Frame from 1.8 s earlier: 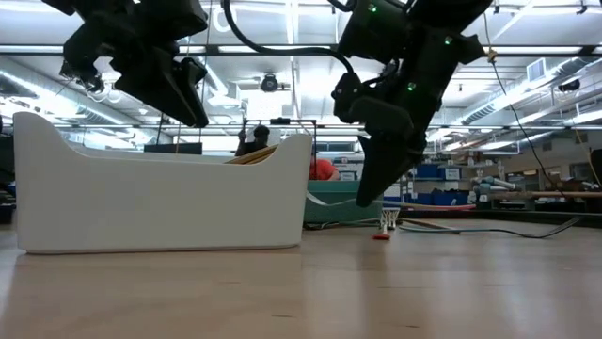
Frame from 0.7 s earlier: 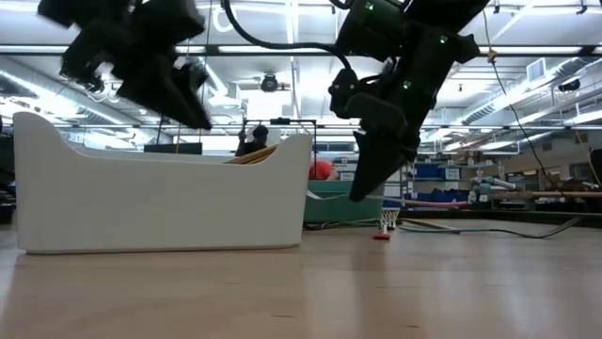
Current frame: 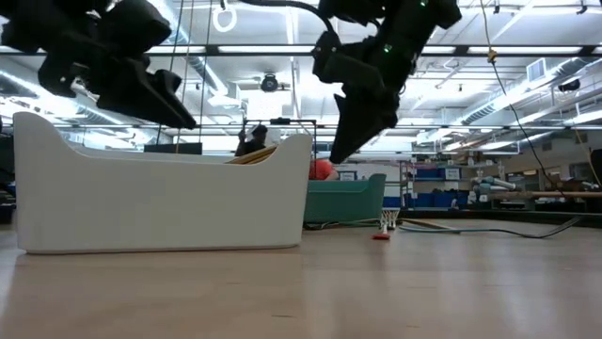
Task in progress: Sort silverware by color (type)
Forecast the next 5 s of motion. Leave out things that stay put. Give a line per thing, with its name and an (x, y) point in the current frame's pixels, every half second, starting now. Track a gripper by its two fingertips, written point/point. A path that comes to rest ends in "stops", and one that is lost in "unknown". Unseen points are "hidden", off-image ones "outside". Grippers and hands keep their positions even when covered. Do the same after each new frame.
red-handled silver fork: (359, 158) (325, 127) (301, 106) (277, 88) (274, 77) (266, 74) (254, 77) (245, 56) (235, 35) (236, 22) (236, 10)
robot's left gripper: (193, 125)/(182, 124) (174, 113)/(164, 110) (171, 107)/(162, 104) (166, 103)/(159, 99) (164, 85)/(157, 78) (161, 82)/(155, 72) (174, 78)/(172, 71) (212, 81)/(214, 72) (236, 43)/(232, 28) (244, 0)/outside outside
robot's right gripper: (334, 161)/(335, 161) (308, 126)/(309, 126) (288, 103)/(289, 103) (264, 82)/(265, 82) (262, 71)/(263, 71) (256, 67)/(257, 67) (246, 71)/(247, 71) (232, 46)/(233, 47) (217, 2)/(217, 3) outside outside

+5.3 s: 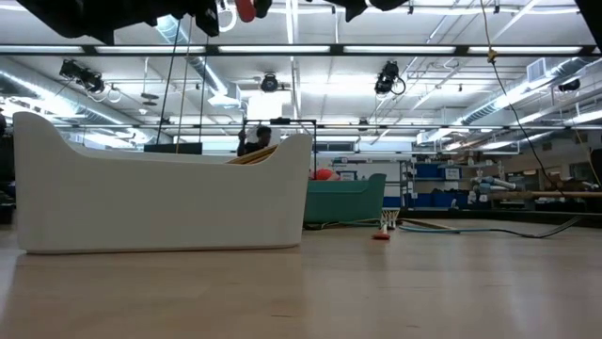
red-handled silver fork: (236, 2) (240, 18) (231, 24) (217, 64) (209, 102) (206, 137) hidden hidden hidden hidden hidden
robot's left gripper: outside (246, 16)/(245, 15) (237, 26)/(237, 25) (225, 80)/(225, 80) (210, 131)/(210, 130) (196, 159)/(197, 159) (186, 181)/(186, 181) (186, 184)/(186, 184) (214, 160)/(215, 159) (247, 140)/(244, 139) (257, 150)/(254, 151)
robot's right gripper: outside (217, 1)/(219, 8) outside/(233, 9) (244, 44)/(249, 53) (263, 101)/(269, 108) (277, 131)/(284, 138) (284, 136)/(292, 143) (286, 138)/(294, 145) (301, 156)/(309, 161) (352, 200)/(356, 199) (395, 187)/(398, 186)

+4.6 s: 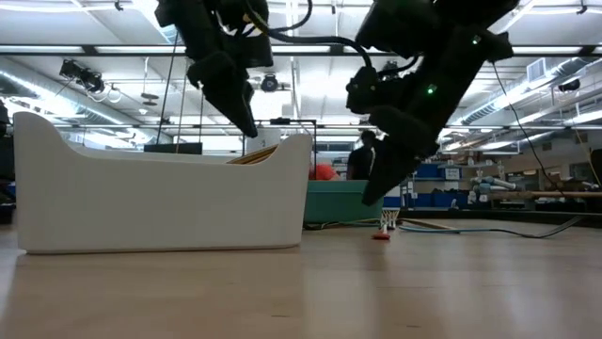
gold fork: (421, 223) (421, 223) (421, 223) (421, 223) (429, 223) (442, 223) (465, 221) (505, 203) (478, 190) (436, 179) (398, 159)
robot's left gripper: (255, 137)/(252, 136) (256, 154)/(253, 155) (245, 165)/(241, 166) (227, 157)/(224, 157) (218, 162)/(215, 162) (216, 164)/(212, 164) (212, 167)/(209, 167) (228, 154)/(225, 154) (246, 132)/(243, 128) (235, 137)/(232, 132) (210, 116)/(205, 111)
robot's right gripper: (364, 203)/(368, 201) (402, 190)/(405, 188) (411, 199)/(417, 197) (407, 214)/(418, 211) (418, 228)/(429, 225) (434, 229)/(440, 226) (461, 229)/(461, 228) (497, 204)/(497, 204) (478, 191)/(479, 190) (418, 176)/(419, 176) (385, 162)/(385, 162)

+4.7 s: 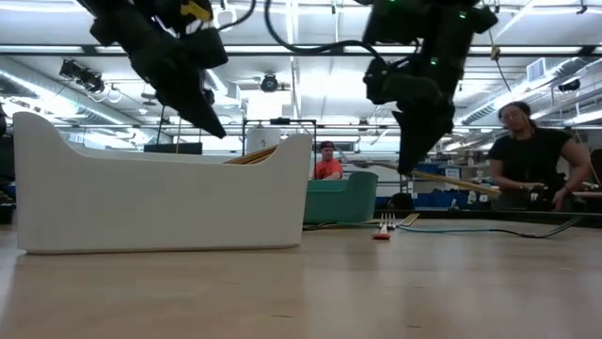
gold fork: (419, 174) (384, 149) (364, 136) (323, 93) (314, 92) (306, 91) (298, 89) (294, 79) (291, 72) (289, 73) (280, 74)
robot's left gripper: (223, 136)/(219, 131) (217, 106)/(210, 100) (212, 103)/(203, 100) (222, 63)/(212, 56) (247, 81)/(238, 95) (264, 71)/(258, 90) (269, 59)/(260, 81) (286, 47)/(276, 72) (285, 59)/(278, 76) (278, 74)/(277, 76) (262, 98)/(261, 100)
robot's right gripper: (403, 173)/(403, 173) (371, 150)/(372, 150) (349, 134)/(350, 135) (309, 92)/(310, 93) (292, 89)/(293, 91) (284, 78)/(286, 81) (289, 82)/(290, 85) (285, 75)/(286, 78) (279, 65)/(280, 68) (278, 66)/(279, 69) (294, 57)/(301, 70)

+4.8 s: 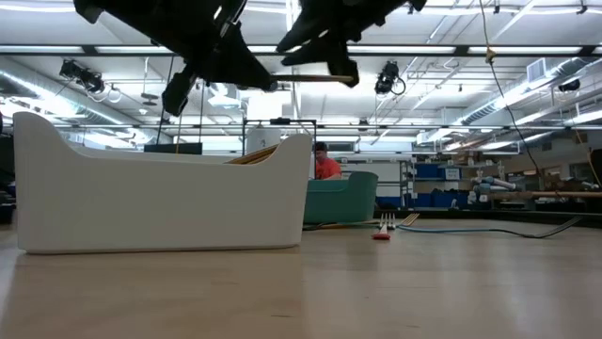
gold fork: (286, 78) (270, 68) (254, 59) (238, 49) (221, 42) (208, 55) (198, 83) (188, 110) (194, 124) (191, 142) (169, 170)
white plastic bin: (162, 193) (162, 193) (162, 193) (162, 193) (162, 193) (160, 193) (156, 193) (152, 193) (148, 193) stops
robot's left gripper: (271, 82)/(270, 84) (258, 103)/(256, 104) (223, 98)/(222, 98) (218, 60)/(217, 59) (207, 33)/(206, 31) (199, 89)/(198, 88) (199, 92)/(199, 92) (175, 117)/(175, 117) (175, 147)/(174, 148) (159, 161)/(156, 162) (162, 160)/(151, 167)
robot's right gripper: (278, 53)/(282, 64) (304, 65)/(311, 74) (320, 44)/(328, 52) (358, 24)/(365, 35) (392, 7)/(396, 21) (400, 13)/(399, 36) (437, 28)/(430, 50) (456, 19)/(445, 48) (458, 16)/(446, 47) (457, 13)/(445, 44) (460, 9)/(447, 42)

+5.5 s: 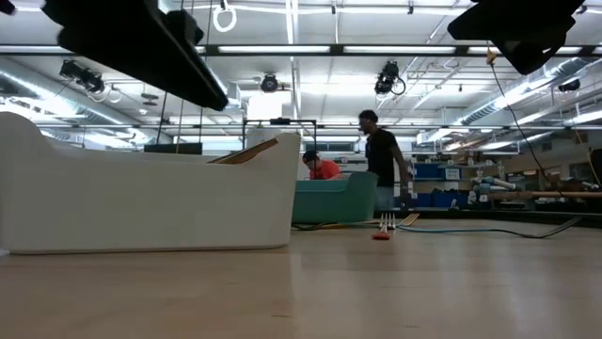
robot's left gripper: (225, 106)/(214, 102) (249, 112)/(241, 116) (253, 140)/(242, 148) (259, 119)/(252, 132) (280, 92)/(271, 96) (307, 63)/(302, 60) (269, 88)/(251, 96) (218, 81)/(198, 78) (206, 110)/(192, 122) (201, 77)/(187, 77) (221, 56)/(206, 53)
robot's right gripper: (461, 9)/(447, 42) (460, 7)/(446, 39) (459, 4)/(445, 37) (459, 4)/(445, 37) (459, 4)/(445, 36) (459, 1)/(444, 34) (459, 2)/(444, 35) (464, 64)/(452, 84) (455, 90)/(446, 99) (393, 131)/(391, 137) (382, 156)/(384, 160)

